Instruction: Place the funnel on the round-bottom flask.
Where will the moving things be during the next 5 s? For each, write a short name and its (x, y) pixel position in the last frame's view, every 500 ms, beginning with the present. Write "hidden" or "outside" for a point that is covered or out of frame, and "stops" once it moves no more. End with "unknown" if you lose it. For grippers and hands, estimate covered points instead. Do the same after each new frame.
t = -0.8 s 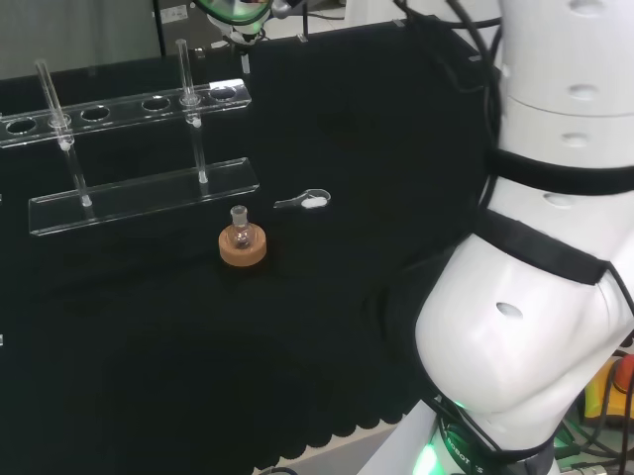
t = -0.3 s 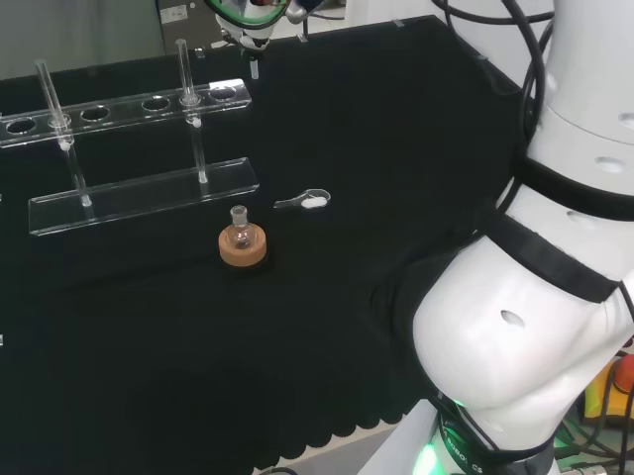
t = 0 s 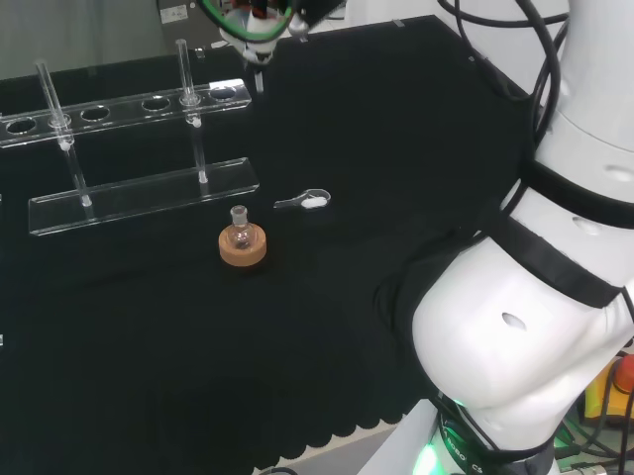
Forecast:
translucent plastic funnel: (250, 50) (253, 104) (244, 125) (238, 140) (234, 152) (228, 164) (226, 168) (228, 171) (229, 173) (230, 176) (231, 179)
robot's hand: (252, 35) (255, 95) (247, 118) (241, 134) (237, 146) (231, 159) (227, 163) (231, 166) (231, 167) (233, 172) (233, 173)

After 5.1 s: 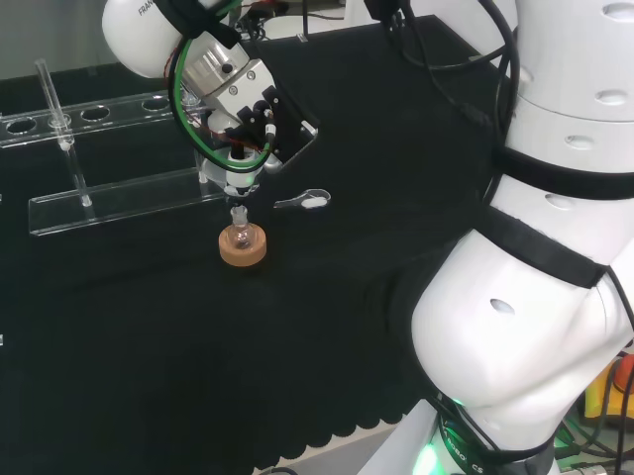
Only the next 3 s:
translucent plastic funnel: (231, 179) (232, 181) (231, 183) (236, 182) (240, 183) (245, 197) (245, 197)
robot's hand: (233, 173) (234, 176) (233, 179) (239, 180) (240, 178) (223, 178) (219, 171)

